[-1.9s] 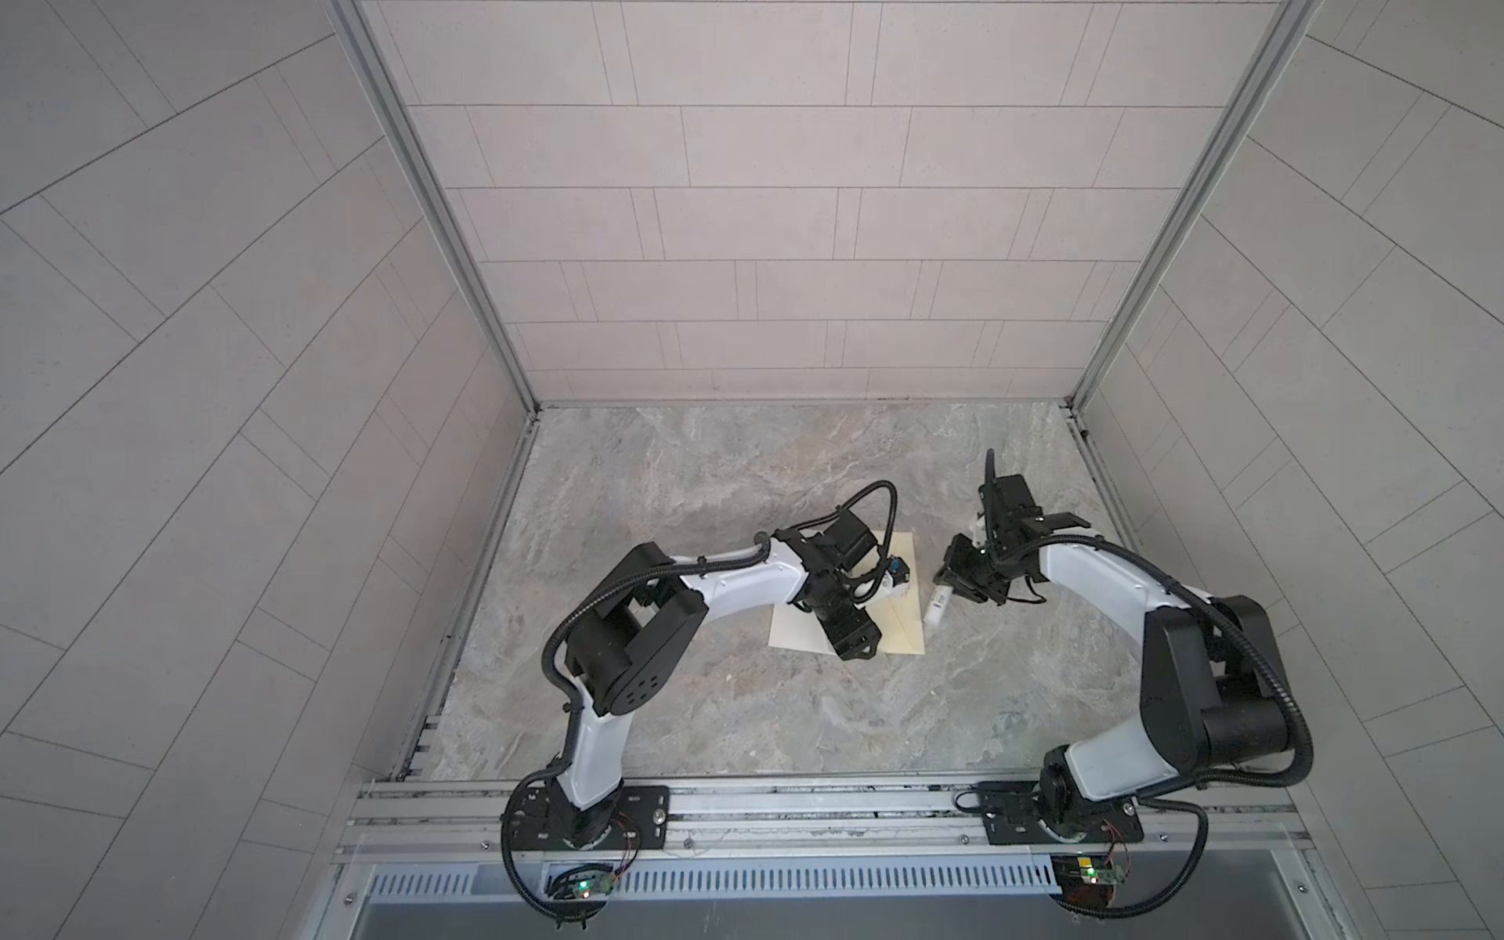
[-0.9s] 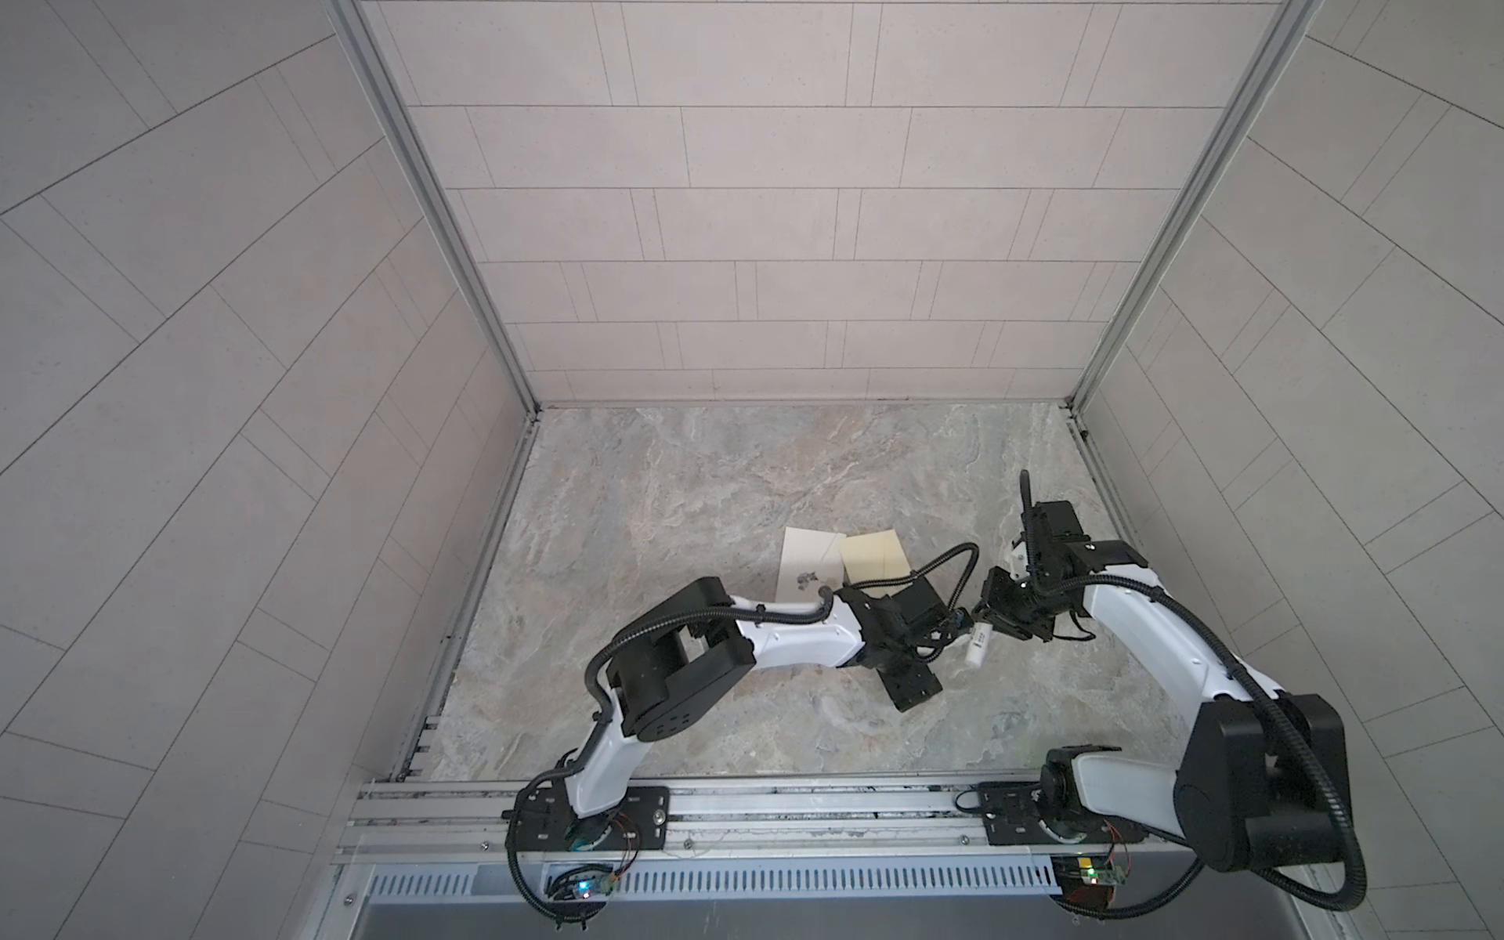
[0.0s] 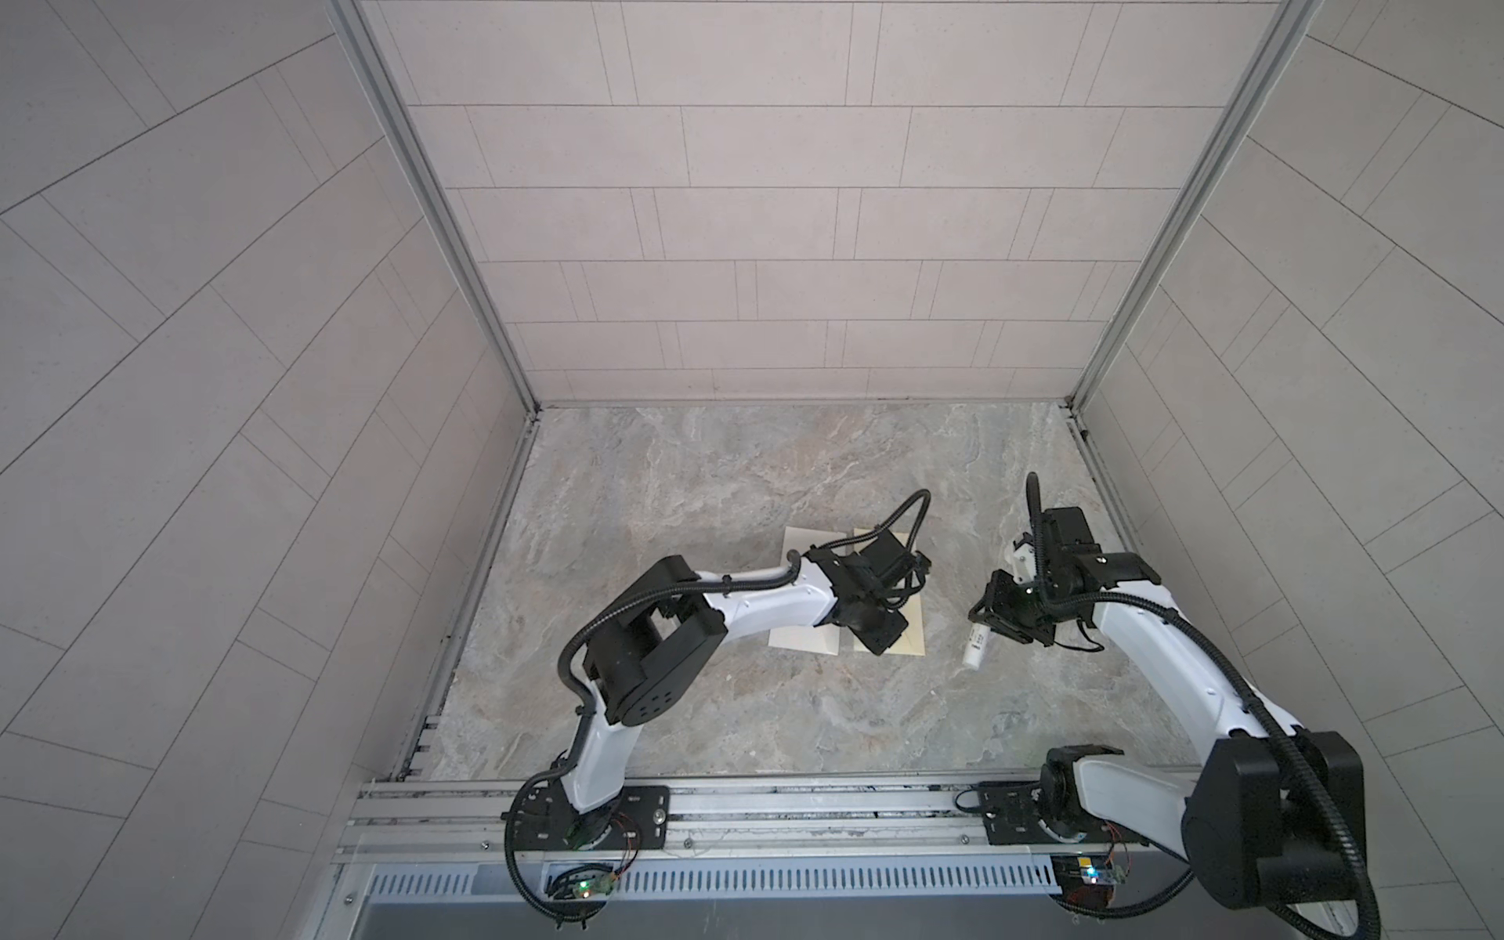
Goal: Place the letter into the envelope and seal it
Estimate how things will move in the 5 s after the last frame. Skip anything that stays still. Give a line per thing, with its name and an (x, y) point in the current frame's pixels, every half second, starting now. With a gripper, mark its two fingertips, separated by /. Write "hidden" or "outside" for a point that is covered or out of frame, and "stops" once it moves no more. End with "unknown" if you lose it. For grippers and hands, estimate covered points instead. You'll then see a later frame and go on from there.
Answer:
white glue stick: (978, 642) (931, 639) (928, 644) (909, 638) (863, 625) (816, 605) (815, 600) (832, 600) (841, 592) (832, 609) (841, 606)
left gripper: (891, 625)/(902, 609) (808, 564)/(825, 557) (792, 583)/(808, 576) (790, 587)/(806, 580) (766, 574)/(783, 566) (738, 574)/(755, 564) (751, 579)/(768, 567) (762, 586)/(776, 575) (778, 557)/(792, 545) (783, 573)/(799, 564) (777, 584)/(792, 573)
right gripper: (971, 618)/(989, 625) (924, 618)/(942, 623) (919, 625)/(938, 627) (899, 619)/(918, 622) (852, 606)/(873, 609) (805, 587)/(826, 588) (802, 583)/(823, 583) (818, 583)/(839, 582) (830, 573)/(851, 576) (825, 590)/(844, 597) (837, 587)/(854, 597)

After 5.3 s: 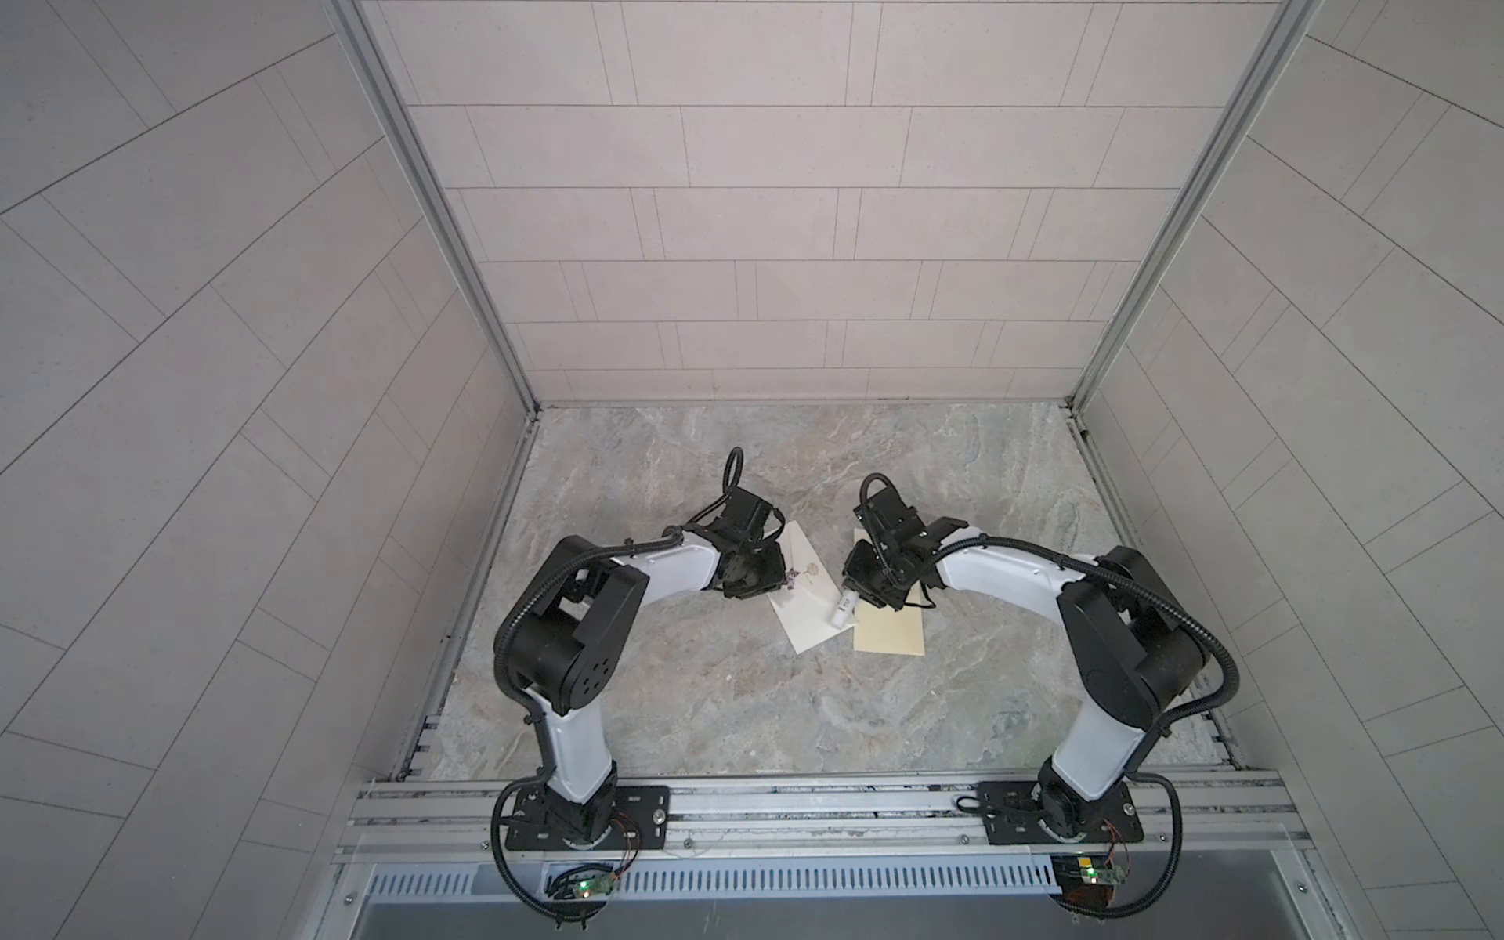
white letter card: (804, 587) (804, 587) (804, 587) (804, 587) (803, 587) (800, 587) (798, 587) (797, 587) (790, 587) (744, 600) (726, 604)
white glue stick: (846, 604) (865, 623) (898, 642) (865, 643) (846, 644) hidden hidden hidden (806, 668) (751, 739) (735, 758)
left gripper: (773, 590)/(787, 578) (773, 590)/(787, 578) (773, 590)/(787, 578) (773, 591)/(787, 580) (773, 592)/(787, 580) (773, 592)/(787, 580) (773, 592)/(787, 580) (773, 591)/(787, 580) (766, 591)/(781, 579) (718, 603)/(734, 591) (698, 664)/(714, 650)
right gripper: (844, 585)/(860, 597) (869, 604)/(884, 618) (884, 613)/(902, 611) (865, 618)/(880, 626) (849, 619)/(863, 633) (838, 615)/(852, 629) (827, 611)/(841, 625) (826, 606)/(841, 622) (825, 617)/(840, 637) (768, 679)/(787, 698) (793, 650)/(812, 670)

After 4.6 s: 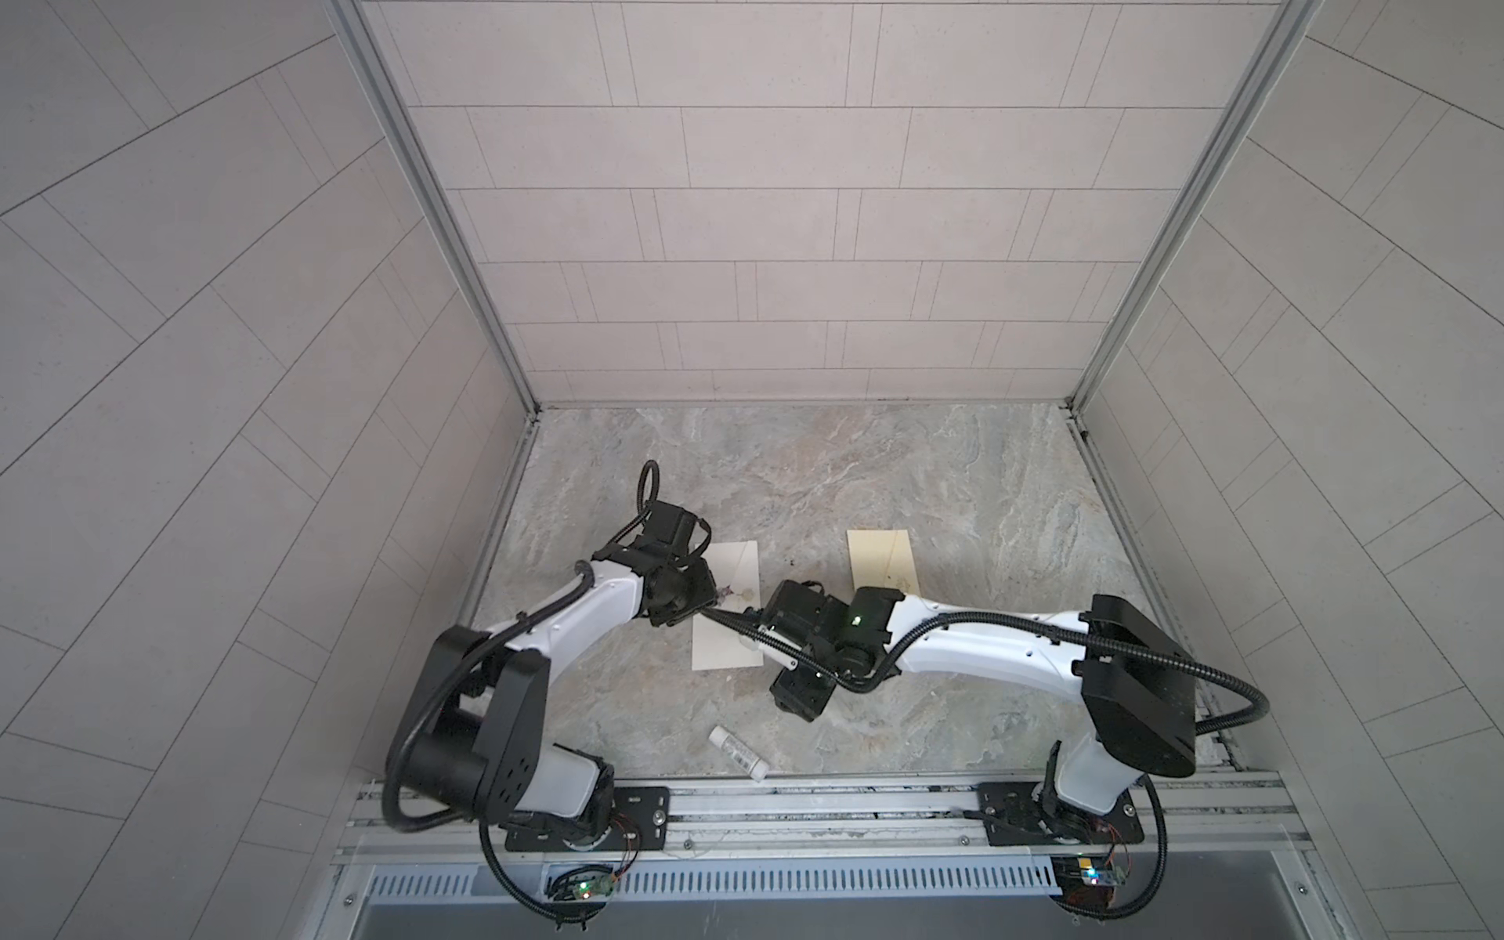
white glue stick: (740, 752) (733, 759) (754, 698) (766, 674) stops
left gripper: (698, 611)/(714, 599) (698, 677)/(714, 663) (733, 712)/(745, 684) (573, 606)/(595, 587) (548, 587)/(567, 564) (558, 595)/(575, 572) (577, 610)/(595, 587) (605, 619)/(622, 595) (579, 581)/(597, 559) (587, 595)/(606, 575) (600, 607)/(619, 588)
right gripper: (768, 672)/(787, 691) (799, 644)/(818, 665) (837, 627)/(855, 649) (813, 599)/(830, 623) (801, 599)/(818, 625) (806, 600)/(820, 624) (820, 605)/(834, 629) (823, 604)/(837, 628) (823, 602)/(837, 626) (832, 602)/(846, 626) (841, 603)/(855, 628)

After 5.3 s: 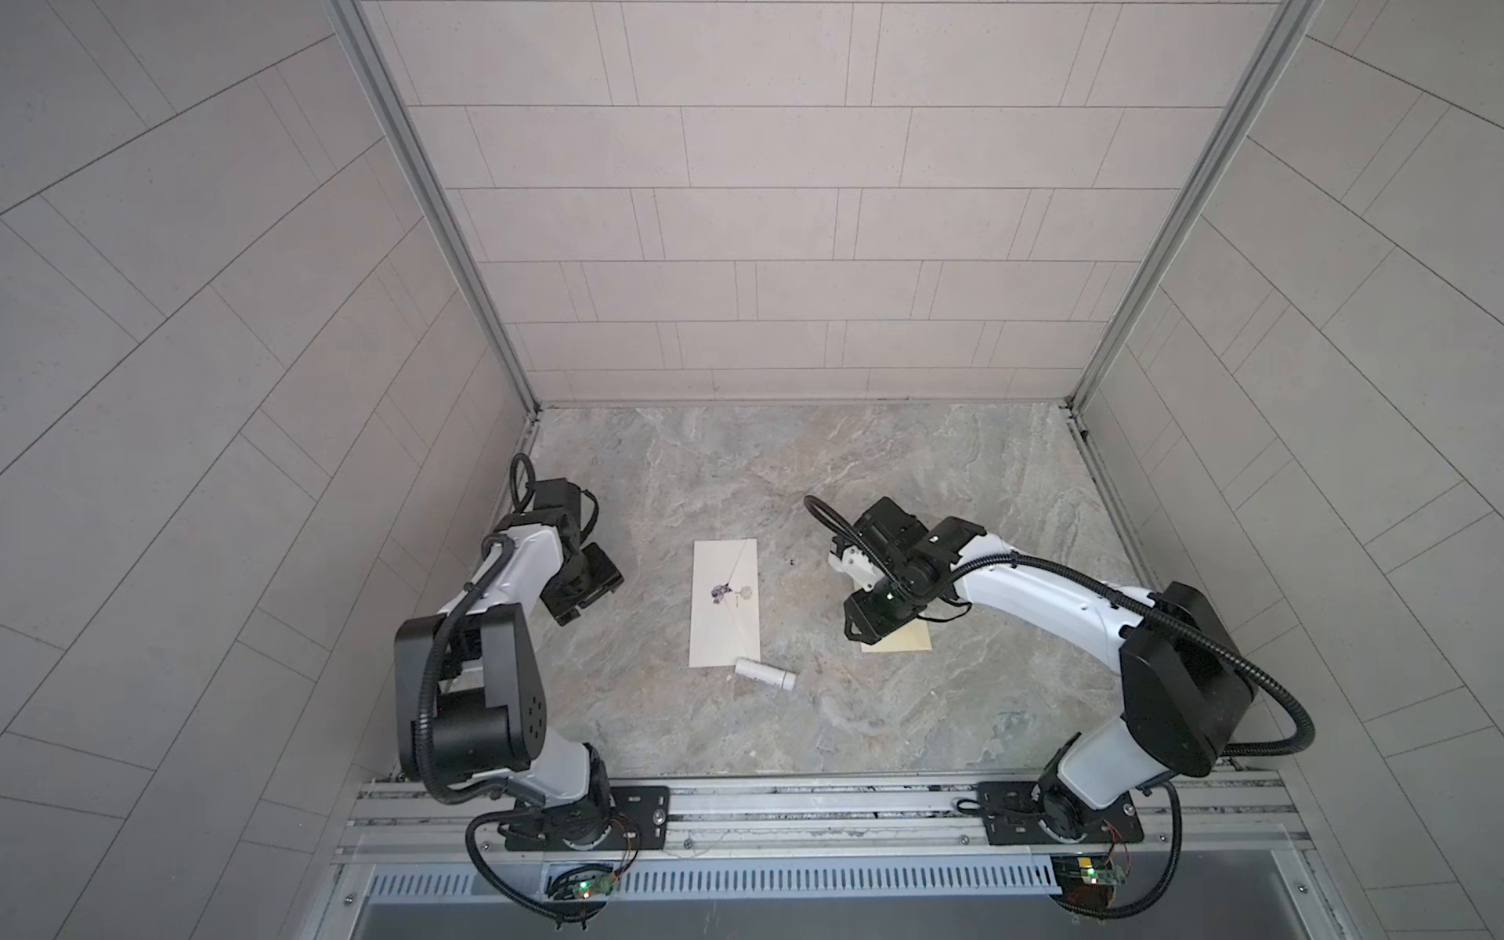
left gripper: (602, 597)/(620, 578) (583, 583)/(602, 564) (595, 598)/(613, 579) (606, 613)/(625, 594) (617, 606)/(636, 589) (624, 595)/(643, 578) (630, 588)/(649, 572) (646, 586)/(665, 571) (666, 595)/(684, 580) (685, 608)/(701, 592) (689, 606)/(706, 589)
right gripper: (844, 604)/(858, 630) (844, 604)/(858, 630) (848, 606)/(862, 632) (852, 608)/(866, 634) (852, 606)/(866, 632) (850, 604)/(864, 630) (848, 604)/(862, 630) (833, 611)/(848, 635) (798, 635)/(805, 657) (765, 660)/(758, 681) (761, 657)/(754, 678)

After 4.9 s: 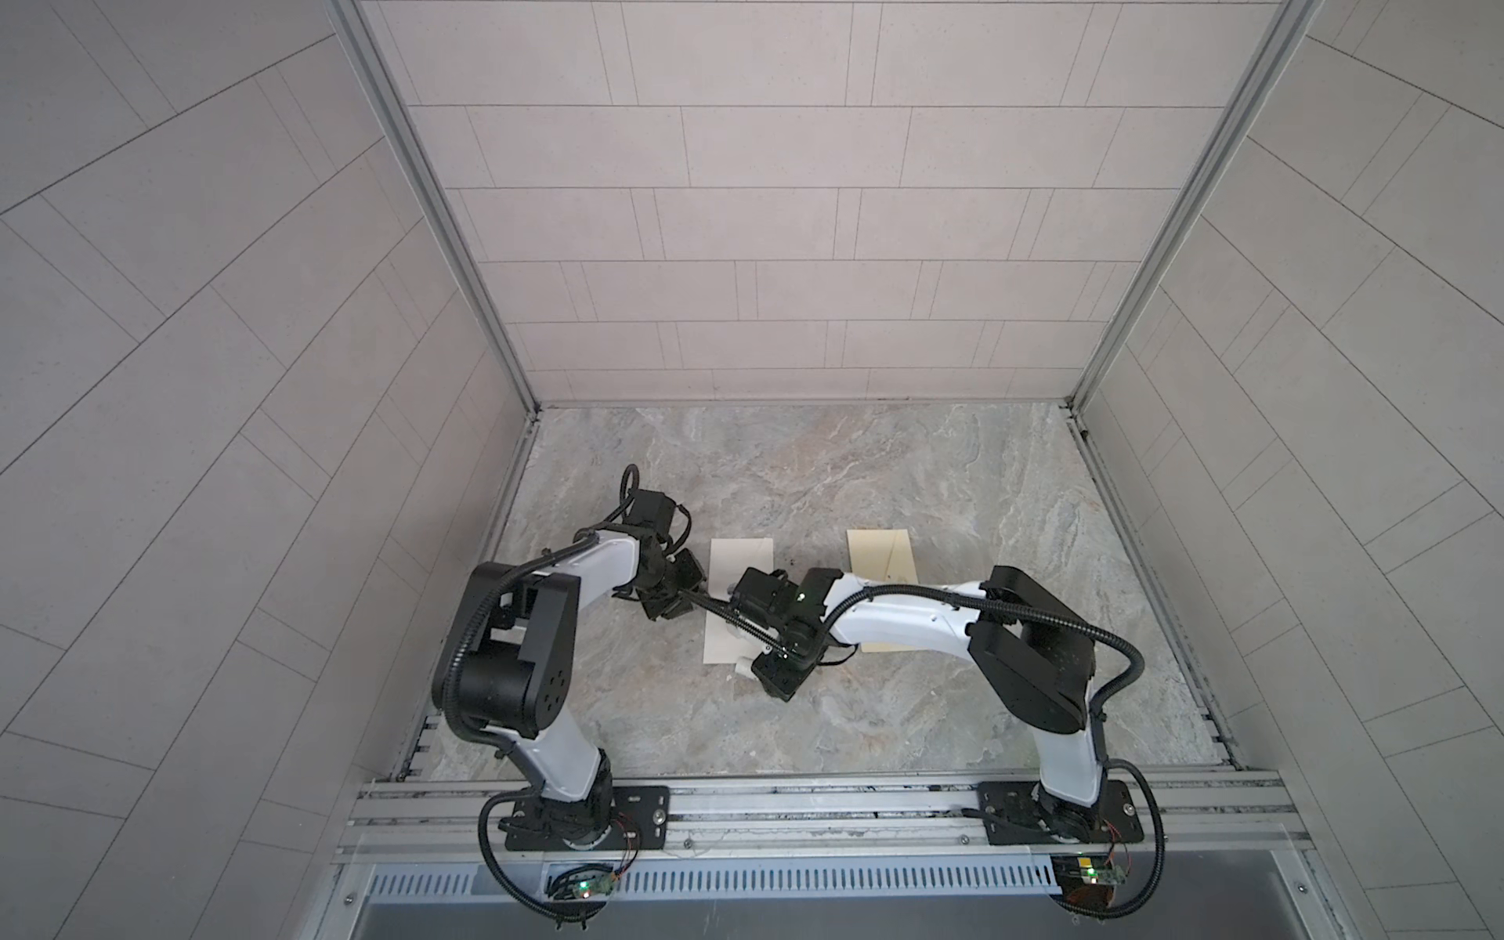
white glue stick: (766, 674) (762, 655) (756, 640) stops
left gripper: (689, 606)/(705, 590) (693, 603)/(709, 585) (701, 604)/(719, 585) (709, 602)/(727, 583) (711, 595)/(728, 576) (711, 590)/(727, 572) (712, 586)/(729, 568) stops
right gripper: (761, 660)/(754, 681) (760, 644)/(751, 664) (757, 630)/(746, 649) (755, 623)/(742, 640) (757, 619)/(740, 634) stops

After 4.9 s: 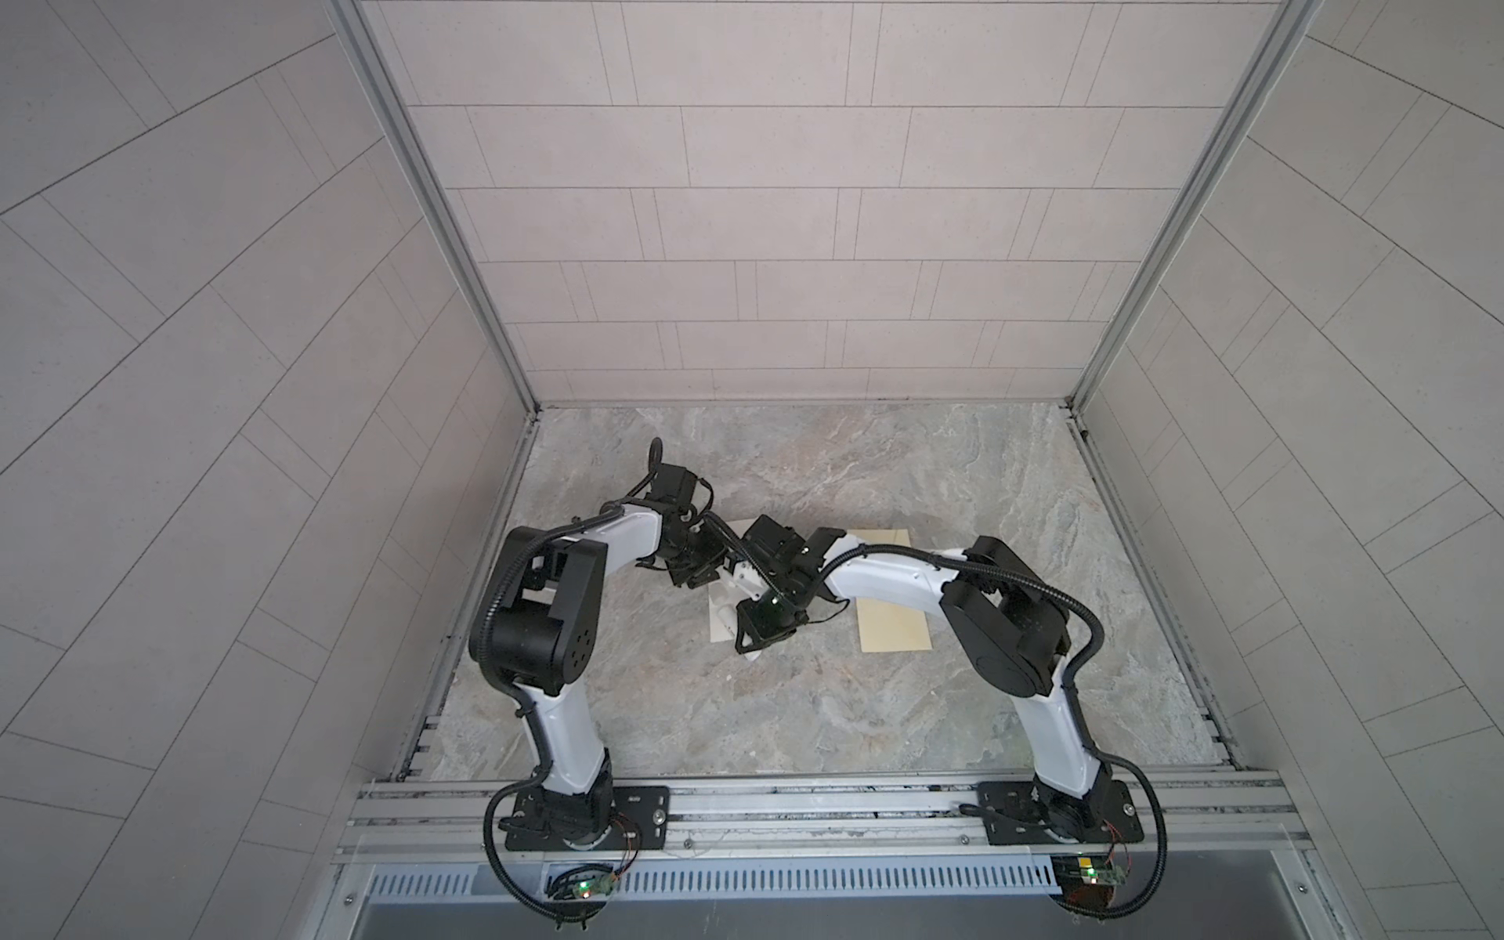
white glue stick: (747, 632) hidden hidden hidden hidden hidden hidden hidden hidden (675, 639) (649, 637)
left gripper: (712, 578)/(729, 562) (712, 576)/(729, 560) (712, 574)/(729, 558) (715, 574)/(731, 558) (720, 575)/(736, 559) (725, 576)/(741, 560) (731, 577)/(747, 561) (736, 578)/(752, 562) (735, 579)/(752, 562) (723, 578)/(740, 561) (684, 566)/(700, 550)
right gripper: (754, 618)/(736, 630) (752, 613)/(734, 625) (750, 608)/(732, 620) (751, 609)/(732, 620) (753, 613)/(734, 624) (753, 619)/(734, 630) (743, 634)/(724, 646) (733, 645)/(714, 657) (725, 637)/(707, 650) (742, 628)/(728, 647) (747, 620)/(736, 639)

